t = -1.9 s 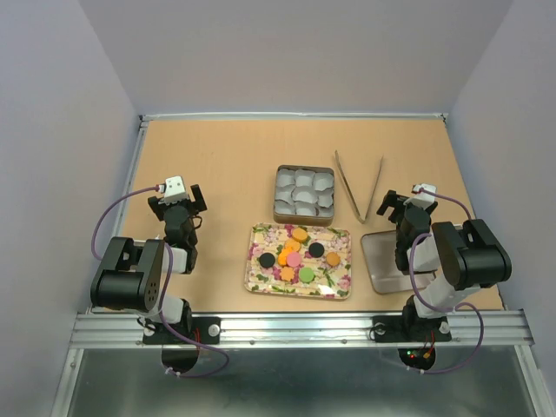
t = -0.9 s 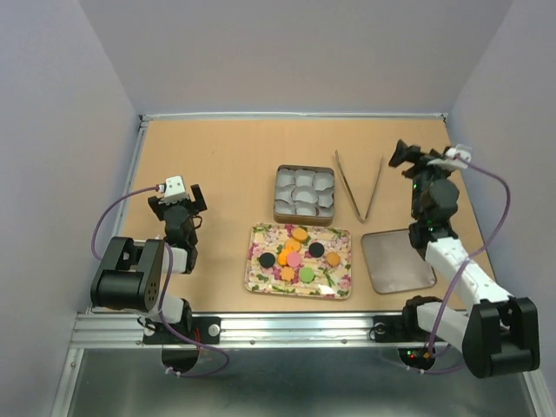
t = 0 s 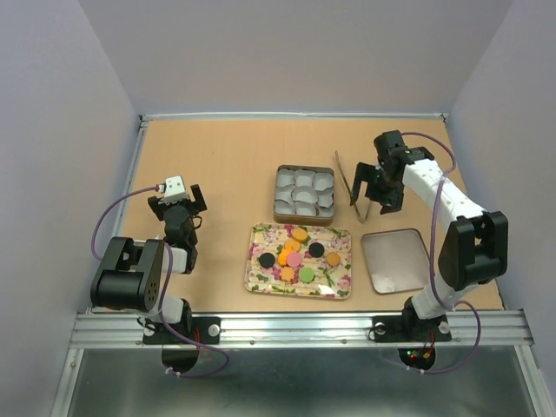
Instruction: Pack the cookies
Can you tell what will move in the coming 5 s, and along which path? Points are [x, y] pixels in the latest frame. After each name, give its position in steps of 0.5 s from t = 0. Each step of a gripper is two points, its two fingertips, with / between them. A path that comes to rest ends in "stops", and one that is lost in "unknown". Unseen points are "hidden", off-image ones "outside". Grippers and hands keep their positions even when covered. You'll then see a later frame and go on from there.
metal tongs: [360, 185] [360, 185] [360, 185] [362, 185] [365, 184] [362, 179] [359, 164] [335, 211] [337, 230] [338, 249] [340, 268]
robot's left gripper: [165, 196]/[192, 188] [165, 196]/[192, 188] [165, 196]/[192, 188] [165, 196]/[192, 188] [165, 196]/[192, 188] [165, 196]/[192, 188] [165, 196]/[192, 188] [165, 196]/[192, 188] [156, 166]/[184, 157] [183, 189]/[206, 176] [180, 200]/[204, 187]
robot's right gripper: [352, 205]/[379, 213] [343, 213]/[371, 216] [346, 209]/[373, 212] [350, 202]/[376, 209] [349, 195]/[374, 200] [360, 193]/[363, 193] [358, 158]/[363, 160] [330, 228]/[336, 229] [330, 270]/[336, 270] [342, 269]/[347, 268] [340, 283]/[346, 282]

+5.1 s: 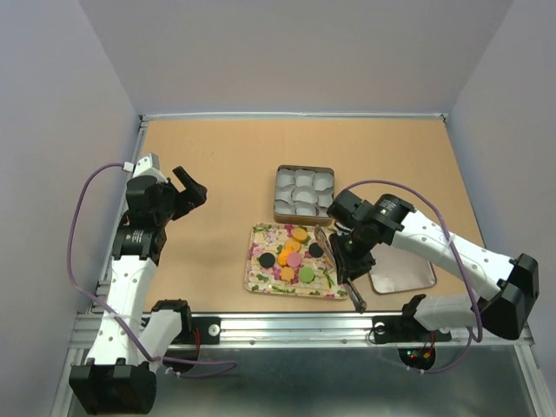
metal tongs: [339, 268] [334, 266] [333, 262] [333, 255] [332, 246] [333, 245] [334, 250] [334, 255] [332, 254] [317, 214] [304, 183]
black sandwich cookie: [316, 250] [316, 250] [316, 250] [317, 250] [318, 250] [319, 251] [319, 251] [319, 251] [318, 245] [302, 204] [290, 173]
robot's left gripper: [180, 202]/[204, 189] [179, 209]/[203, 196] [179, 209]/[203, 196] [179, 209]/[203, 196] [179, 209]/[203, 196] [178, 209]/[203, 196] [178, 209]/[203, 196] [178, 209]/[202, 196] [176, 208]/[200, 194] [165, 173]/[185, 154] [169, 183]/[190, 165]
robot's right gripper: [339, 284]/[345, 282] [335, 278]/[345, 275] [335, 268]/[346, 265] [333, 260]/[346, 256] [335, 255]/[348, 251] [335, 250]/[348, 246] [337, 257]/[351, 253] [336, 263]/[350, 259] [338, 267]/[349, 263] [321, 235]/[331, 232] [306, 177]/[317, 176]

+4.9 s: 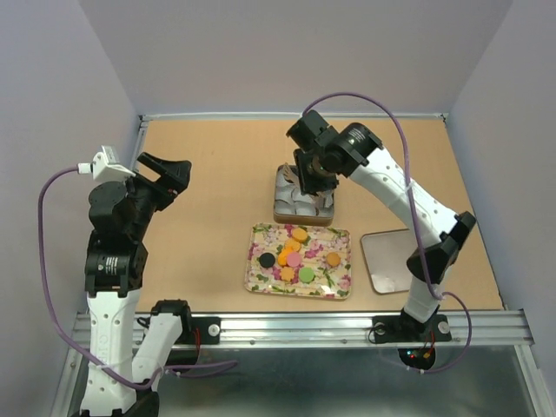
metal tongs: [305, 185] [300, 177] [295, 174] [293, 175] [299, 175] [321, 235] [319, 240] [314, 242] [308, 224] [299, 202] [298, 190]
round orange cookie: [299, 235] [299, 235] [299, 235] [299, 235] [299, 235] [299, 235] [299, 235] [300, 234] [292, 213] [280, 189] [284, 183]
robot's left gripper: [168, 180]/[188, 162] [170, 187]/[191, 170] [168, 193]/[190, 176] [167, 194]/[189, 177] [167, 190]/[190, 173] [171, 187]/[194, 171] [170, 188]/[194, 173] [168, 194]/[192, 179] [169, 197]/[193, 182] [167, 195]/[191, 180] [163, 198]/[188, 182]
robot's right gripper: [306, 190]/[316, 189] [303, 179]/[313, 178] [296, 182]/[305, 180] [293, 182]/[306, 179] [301, 182]/[315, 180] [324, 240]/[339, 237] [319, 247]/[334, 245] [314, 249]/[329, 247] [315, 248]/[326, 246] [298, 209]/[310, 207] [299, 194]/[310, 193]

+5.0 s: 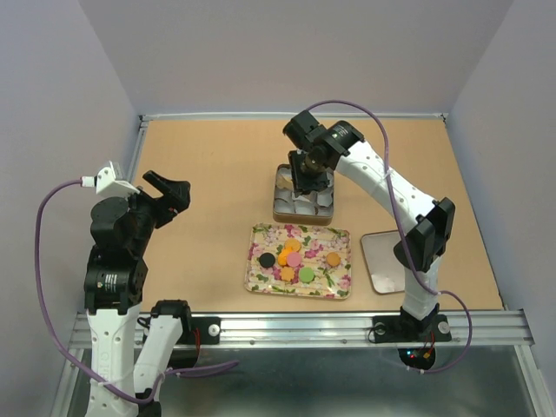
metal tongs: [298, 189] [297, 200] [298, 194] [307, 213] [314, 251] [312, 266] [312, 268] [310, 264] [289, 216] [301, 204] [300, 209]
round orange cookie: [284, 182] [284, 194] [284, 198] stops
pink sandwich cookie: [294, 259] [294, 259] [294, 259] [294, 259] [294, 259] [294, 259] [294, 258] [294, 255] [271, 201] [288, 192] [287, 201]
robot's left gripper: [163, 198]/[187, 182] [162, 198]/[186, 182] [162, 198]/[186, 182] [162, 198]/[187, 182] [165, 202]/[189, 187] [165, 210]/[190, 196] [165, 216]/[190, 201] stops
robot's right gripper: [298, 194]/[309, 193] [297, 205]/[309, 203] [295, 201]/[310, 199] [307, 205]/[323, 203] [320, 266]/[334, 262] [313, 274]/[327, 270] [312, 274]/[326, 270] [313, 274]/[323, 271] [293, 222]/[304, 219] [302, 211]/[312, 209] [300, 219]/[310, 217]

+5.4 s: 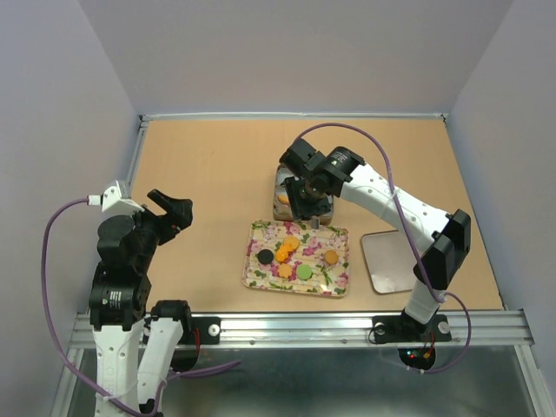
metal tongs: [299, 214] [299, 213] [292, 243] [287, 261] [284, 262] [283, 264] [283, 266] [283, 263] [281, 239] [278, 215] [291, 191]
black sandwich cookie: [265, 256] [265, 256] [265, 256] [265, 256] [265, 256] [265, 256] [264, 257] [263, 252] [262, 229] [262, 205] [278, 184]
robot's left gripper: [165, 215]/[189, 200] [159, 215]/[184, 199] [150, 210]/[176, 192] [143, 219]/[169, 203] [144, 227]/[171, 211] [146, 229]/[172, 213] [148, 230]/[174, 214] [148, 230]/[174, 214] [147, 230]/[173, 214] [146, 230]/[173, 214] [151, 222]/[177, 207]
robot's right gripper: [297, 219]/[311, 216] [300, 216]/[314, 213] [293, 264]/[306, 257] [289, 269]/[302, 262] [288, 270]/[301, 262] [288, 272]/[301, 263] [283, 270]/[296, 261] [287, 275]/[299, 265] [289, 273]/[298, 265] [276, 236]/[286, 230] [318, 173]/[329, 172]

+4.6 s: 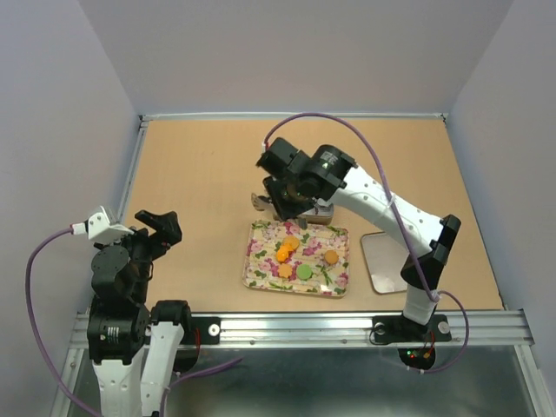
metal tongs: [277, 210] [295, 186] [307, 169] [309, 173] [308, 173] [304, 210] [299, 247] [301, 258] [298, 258] [293, 255] [289, 255]
black sandwich cookie: [261, 201] [282, 179] [296, 165] [301, 170] [299, 178] stops
orange fish-shaped cookie: [282, 253] [282, 253] [282, 253] [282, 253] [282, 253] [282, 253] [282, 253] [284, 251] [283, 248] [280, 245] [278, 242]
robot's left gripper: [146, 228]/[173, 212] [152, 221]/[179, 206] [154, 219]/[181, 205] [155, 219]/[182, 205] stops
robot's right gripper: [283, 215]/[294, 210] [314, 173]/[325, 172] [309, 175]/[319, 174] [311, 178]/[322, 177] [310, 178]/[324, 177] [316, 199]/[329, 197] [303, 261]/[317, 257] [303, 267]/[316, 262] [302, 271]/[316, 267] [293, 263]/[307, 259] [292, 262]/[302, 259]

